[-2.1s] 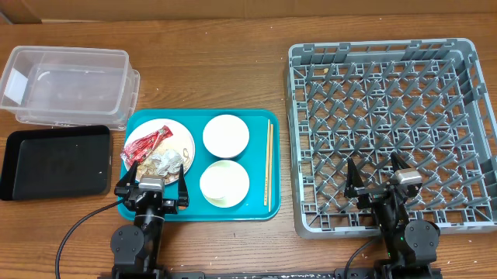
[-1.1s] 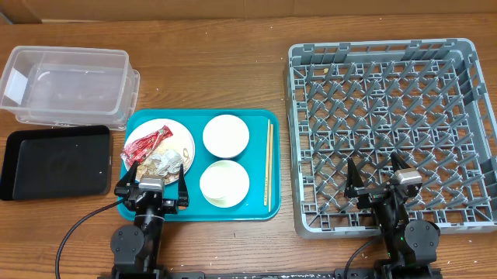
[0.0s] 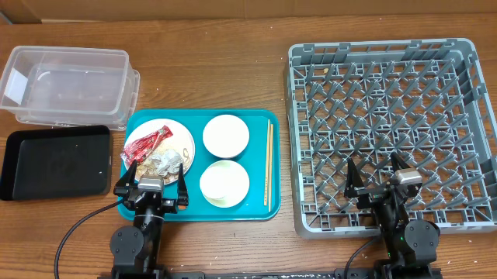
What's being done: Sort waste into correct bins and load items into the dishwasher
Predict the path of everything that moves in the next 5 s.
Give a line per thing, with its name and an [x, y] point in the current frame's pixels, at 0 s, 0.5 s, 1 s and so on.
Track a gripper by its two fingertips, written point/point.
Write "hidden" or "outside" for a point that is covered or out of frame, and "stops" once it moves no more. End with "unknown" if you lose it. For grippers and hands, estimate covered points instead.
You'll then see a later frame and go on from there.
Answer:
crumpled white napkin: [167, 162] [167, 162] [167, 162] [167, 162] [167, 162] [168, 161] [162, 145] [155, 127] hidden hidden [105, 100]
robot's left gripper: [137, 161]/[180, 165] [134, 169]/[177, 170] [126, 164]/[172, 162] [137, 156]/[180, 152] [142, 166]/[180, 154] [158, 164]/[172, 160] [162, 159]/[162, 159] [113, 93]/[113, 93] [68, 90]/[97, 71] [132, 120]/[163, 111] [144, 131]/[174, 130]
robot's right gripper: [350, 160]/[390, 154] [359, 165]/[399, 163] [370, 154]/[414, 158] [364, 152]/[408, 158] [366, 153]/[410, 160] stops

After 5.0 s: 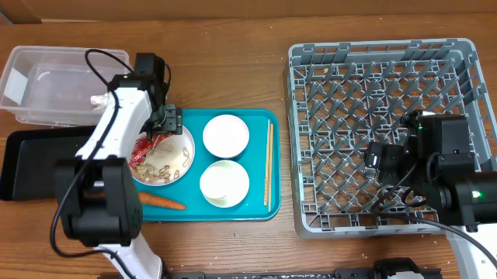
red wrapper: [148, 146] [150, 154] [137, 138] [105, 106] [91, 86] hidden hidden [90, 79] stops
white cup: [217, 183] [217, 183] [217, 183] [217, 183] [217, 183] [217, 183] [217, 183] [217, 183] [217, 183] [217, 181] [222, 162]
robot's left gripper: [143, 131]/[173, 130] [159, 138]/[159, 138] [151, 116]/[151, 116] [107, 78]/[107, 78] [41, 57]/[65, 41] [84, 100]/[111, 84] [153, 130]/[184, 126] [151, 164]/[184, 160] [173, 174]/[200, 169] [199, 184]/[208, 182] [204, 181]/[204, 181]

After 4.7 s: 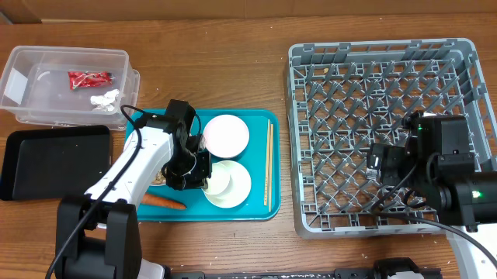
white cup: [217, 180] [226, 150] [255, 137] [283, 126] [302, 129] [316, 132] [388, 148] [460, 164] [458, 170] [457, 176] [457, 178]
robot's left gripper: [206, 187]/[206, 187] [213, 154]/[214, 154] [252, 127]/[252, 127] [275, 129]/[275, 129] [291, 131]/[291, 131] [285, 137]/[290, 134] [192, 132]/[202, 128] [157, 140]/[170, 135] [156, 140]/[169, 135] [156, 140]/[169, 135] [146, 148]/[165, 141]
robot's right gripper: [369, 157]/[414, 165] [379, 137]/[424, 152] [305, 142]/[319, 126] [305, 148]/[304, 125] [305, 143]/[304, 126] [304, 141]/[304, 126] [344, 128]/[363, 131] [460, 155]/[481, 177] [464, 164]/[484, 187] [456, 164]/[481, 192] [424, 133]/[445, 155]

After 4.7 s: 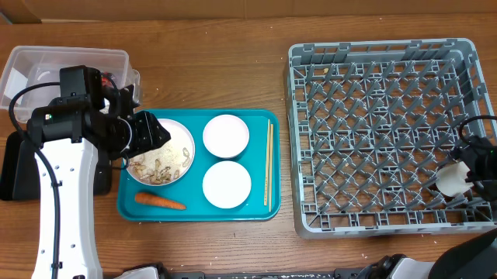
pale pink bowl: [226, 136] [226, 136] [226, 136] [226, 136] [234, 138] [309, 51] [391, 64] [473, 76] [452, 74] hidden hidden
robot's left gripper: [156, 142]/[169, 136] [144, 149]/[164, 142] [142, 149]/[163, 142] stops
robot's right gripper: [450, 160]/[473, 188] [374, 105]/[402, 114] [246, 114]/[277, 103] [243, 138]/[261, 137] [255, 137]/[256, 137] [354, 55]/[354, 55] outside [476, 91]/[477, 91] [440, 93]/[444, 93] [374, 110]/[412, 114] [300, 110]/[338, 113]

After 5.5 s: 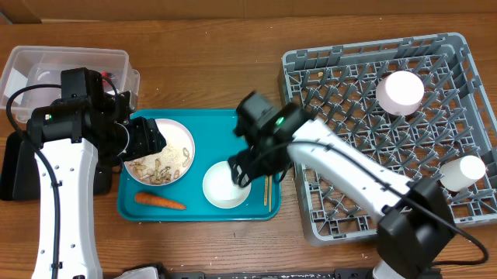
white bowl: [227, 184] [225, 185] [233, 177] [262, 146] [366, 58] [404, 72] [384, 79] hidden hidden [346, 101] [346, 101]
robot's right gripper: [235, 183]/[265, 172] [233, 190]/[255, 185] [248, 184]/[249, 184] [287, 141]/[287, 141] [422, 67]/[422, 67] [405, 84]/[405, 84] [374, 93]/[374, 93] [330, 120]/[345, 121] [276, 111]/[309, 115] [243, 158]/[273, 158] [248, 175]/[276, 176]

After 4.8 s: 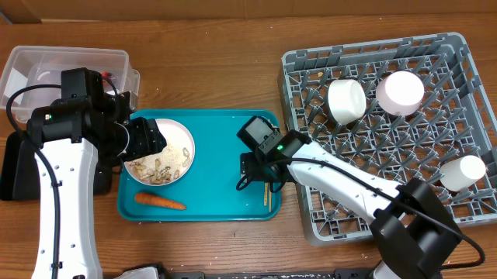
wooden chopstick: [267, 162] [267, 162] [267, 162] [266, 162] [266, 162] [264, 163] [259, 165] [287, 130] [315, 140] [317, 148] [314, 151]
robot's right gripper: [247, 173]/[275, 173] [247, 176]/[274, 177] [250, 179]/[278, 179] [241, 168]/[270, 166] [242, 177]/[270, 174] [255, 179]/[263, 178] [260, 182]/[261, 182] [285, 137]/[285, 137] [323, 157]/[324, 157] [304, 133]/[322, 132] [252, 143]/[271, 138]

